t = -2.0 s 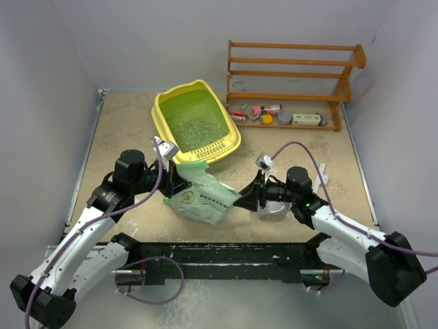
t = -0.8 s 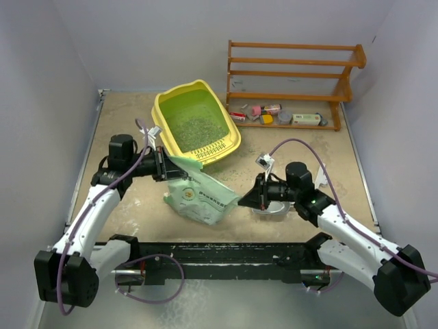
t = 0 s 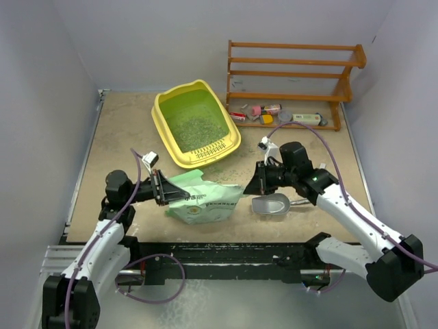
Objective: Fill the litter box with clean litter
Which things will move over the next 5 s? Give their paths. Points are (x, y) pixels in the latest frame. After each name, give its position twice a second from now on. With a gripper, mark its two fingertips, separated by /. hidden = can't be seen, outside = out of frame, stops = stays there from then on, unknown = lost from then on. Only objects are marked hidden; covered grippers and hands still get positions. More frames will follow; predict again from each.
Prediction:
robot's left gripper: (189, 194)/(189, 194) (186, 182)/(186, 182) (176, 183)/(176, 183) (173, 192)/(173, 192) (174, 190)/(174, 190) (174, 190)/(174, 190) (167, 175)/(173, 174) (182, 180)/(186, 189) (200, 177)/(203, 186) (205, 188)/(208, 198) (207, 195)/(207, 195)
robot's right gripper: (244, 190)/(244, 190) (250, 184)/(250, 184) (251, 183)/(251, 183) (244, 189)/(256, 176) (228, 206)/(232, 184) (226, 203)/(229, 181) (228, 197)/(228, 196) (228, 194)/(228, 194) (229, 192)/(229, 192) (231, 191)/(231, 191) (233, 190)/(233, 189)

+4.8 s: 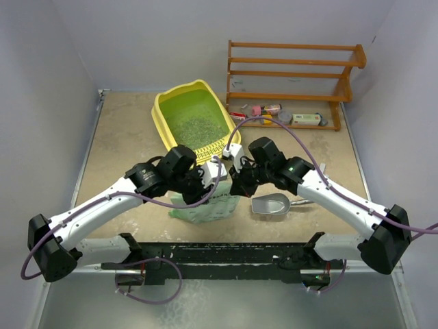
green litter bag: (205, 201) (213, 195) (220, 190) (220, 186) (220, 183) (220, 183) (220, 183) (220, 183) (219, 183) (216, 189) (213, 193)
white bag clip: (320, 179) (320, 179) (320, 179) hidden (320, 179) (320, 179) (320, 179) (321, 178) (304, 165) (280, 160) (261, 177)
robot's left gripper: (206, 194)/(208, 202) (214, 185)/(214, 185) (215, 174)/(215, 174) (205, 166)/(205, 166) (199, 169)/(199, 169) (200, 169)/(200, 169) (200, 169)/(200, 169) (200, 169)/(200, 169) (199, 166)/(202, 169) (195, 154)/(202, 163) (219, 159)/(223, 169)
robot's right gripper: (231, 191)/(231, 191) (242, 187)/(242, 187) (247, 179)/(247, 179) (263, 179)/(269, 176) (297, 171)/(319, 172) (318, 169)/(334, 179) (321, 177)/(331, 185) (322, 176)/(322, 176) (322, 161)/(322, 161) (282, 159)/(283, 159) (269, 180)/(269, 180)

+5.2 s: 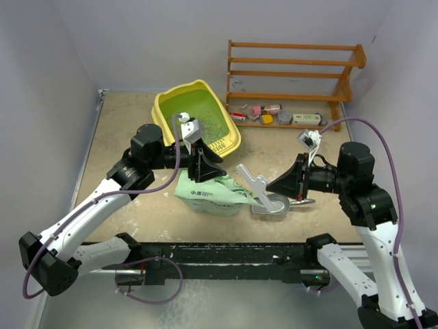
white bag clip: (255, 187) (255, 194) (256, 198) (256, 197) (257, 196) (257, 195) (256, 195) (257, 197) (259, 197) (259, 199) (260, 194)
robot's left gripper: (223, 160)/(226, 172) (232, 170)/(228, 184) (238, 168)/(235, 179) (243, 172)/(239, 181) (244, 180)/(244, 180) (244, 181)/(244, 181) (244, 180)/(244, 180) (245, 181)/(245, 181) (248, 182)/(248, 182) (249, 179)/(248, 182) (229, 166)/(232, 174)
robot's right gripper: (267, 185)/(267, 185) (265, 192)/(265, 192) (266, 196)/(266, 196) (265, 194)/(265, 194) (265, 193)/(265, 193) (261, 197)/(266, 187) (261, 194)/(265, 185) (262, 193)/(267, 184) (261, 191)/(264, 187) (262, 190)/(263, 190) (271, 188)/(271, 187)

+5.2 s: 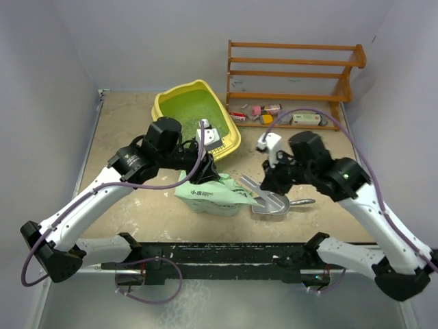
white bag clip: (261, 191) (251, 188) (246, 189) (246, 196) (244, 199) (242, 198) (240, 197) (239, 197) (239, 197) (236, 195) (229, 192)
robot's left gripper: (218, 169)/(220, 178) (203, 183)/(206, 193) (204, 188)/(207, 200) (208, 195)/(208, 195) (207, 196)/(207, 196) (200, 192)/(202, 198) (197, 194)/(197, 194) (199, 196)/(199, 196) (200, 196)/(200, 196) (204, 193)/(204, 193) (205, 192)/(205, 192)
robot's right gripper: (263, 184)/(263, 184) (256, 174)/(256, 173) (247, 182)/(247, 181) (249, 193)/(249, 192) (243, 193)/(243, 193) (243, 194)/(243, 193) (241, 191)/(241, 191) (235, 191)/(235, 190) stops

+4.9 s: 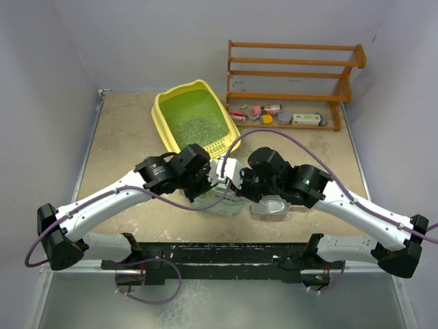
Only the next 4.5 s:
robot's left gripper: (205, 192)/(205, 192) (204, 192)/(204, 192) (204, 192)/(204, 192) (201, 179)/(210, 195) (180, 150)/(202, 169) (148, 134)/(169, 134) (145, 141)/(164, 138) (136, 143)/(157, 141) (135, 145)/(155, 139) (133, 146)/(153, 139)
robot's right gripper: (236, 191)/(236, 191) (231, 192)/(231, 191) (228, 193)/(228, 193) (226, 199)/(228, 187) (260, 180)/(283, 161) (285, 157)/(317, 147) (298, 147)/(324, 151) (313, 145)/(334, 158) (310, 152)/(329, 166) (308, 153)/(326, 168)

